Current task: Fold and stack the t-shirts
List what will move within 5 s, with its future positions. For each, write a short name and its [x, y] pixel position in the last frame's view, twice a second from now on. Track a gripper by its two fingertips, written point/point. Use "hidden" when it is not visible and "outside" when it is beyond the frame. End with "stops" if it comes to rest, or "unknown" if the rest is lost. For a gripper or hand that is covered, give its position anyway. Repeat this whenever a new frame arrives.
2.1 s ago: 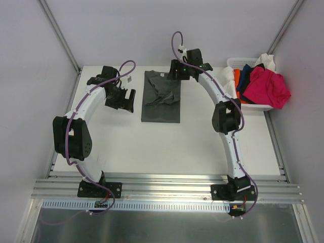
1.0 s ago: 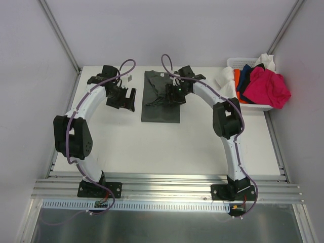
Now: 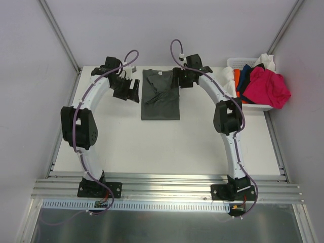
robot's left gripper: [127, 100]/[139, 102] [148, 106]/[159, 108] [150, 103]/[161, 105] [146, 84]/[158, 88] [144, 94]/[156, 97] [146, 98]/[158, 100] [149, 95]/[160, 96] [140, 81]/[153, 83] [138, 106]/[149, 104] [143, 117]/[153, 114] [146, 119]/[155, 116]
robot's right gripper: [171, 87]/[180, 87] [161, 100]/[169, 103] [163, 102]/[171, 105] [170, 104]/[178, 107] [169, 102]/[177, 105] [159, 106]/[167, 108] [160, 106]/[168, 109] [161, 106]/[169, 109] [177, 104]/[185, 107] [181, 116]/[188, 120] [181, 117]/[185, 119]

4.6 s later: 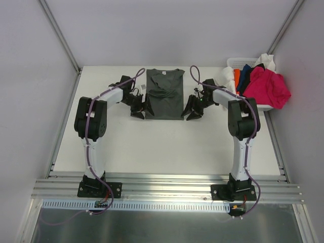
dark grey t-shirt: [165, 95] [165, 95] [166, 96] [170, 101] [171, 102] [171, 102] [169, 102] [167, 101] [167, 99] stops
robot's left gripper: [145, 118]/[154, 115] [147, 119]/[155, 116] [150, 121]/[150, 121] [145, 123]/[149, 122] [147, 128]/[151, 127] [155, 128]/[157, 127] [154, 129]/[155, 129] [152, 121]/[152, 121] [146, 96]/[146, 96] [146, 95]/[146, 95] [137, 91]/[150, 92]
robot's right gripper: [182, 116]/[186, 119] [181, 117]/[183, 119] [182, 119]/[182, 119] [187, 119]/[187, 119] [187, 121]/[187, 121] [188, 121]/[188, 121] [187, 119]/[187, 119] [188, 108]/[188, 108] [182, 82]/[182, 82] [175, 87]/[175, 87] [172, 72]/[182, 75]

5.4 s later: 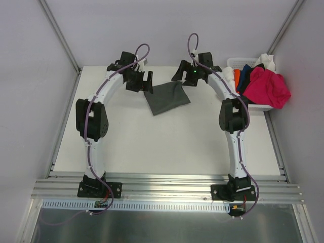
dark grey t-shirt: [167, 98] [167, 98] [167, 98] [162, 98] [140, 103] [116, 108] [91, 115] [87, 113] [84, 112] stops
robot's left gripper: [138, 91]/[152, 93] [143, 112]/[156, 108] [148, 106]/[156, 102] [151, 102]/[152, 102] [118, 105]/[118, 105] [98, 112]/[98, 112] [72, 114]/[73, 114] [66, 113]/[67, 113] [63, 111]/[64, 111] [56, 111]/[69, 112] [66, 90]/[85, 90]
robot's right gripper: [172, 80]/[182, 84] [166, 88]/[176, 93] [173, 93]/[182, 99] [171, 94]/[180, 100] [175, 92]/[185, 98] [181, 91]/[191, 97] [181, 91]/[191, 97] [184, 90]/[194, 97] [187, 89]/[197, 96] [187, 90]/[197, 96] [188, 88]/[198, 94]

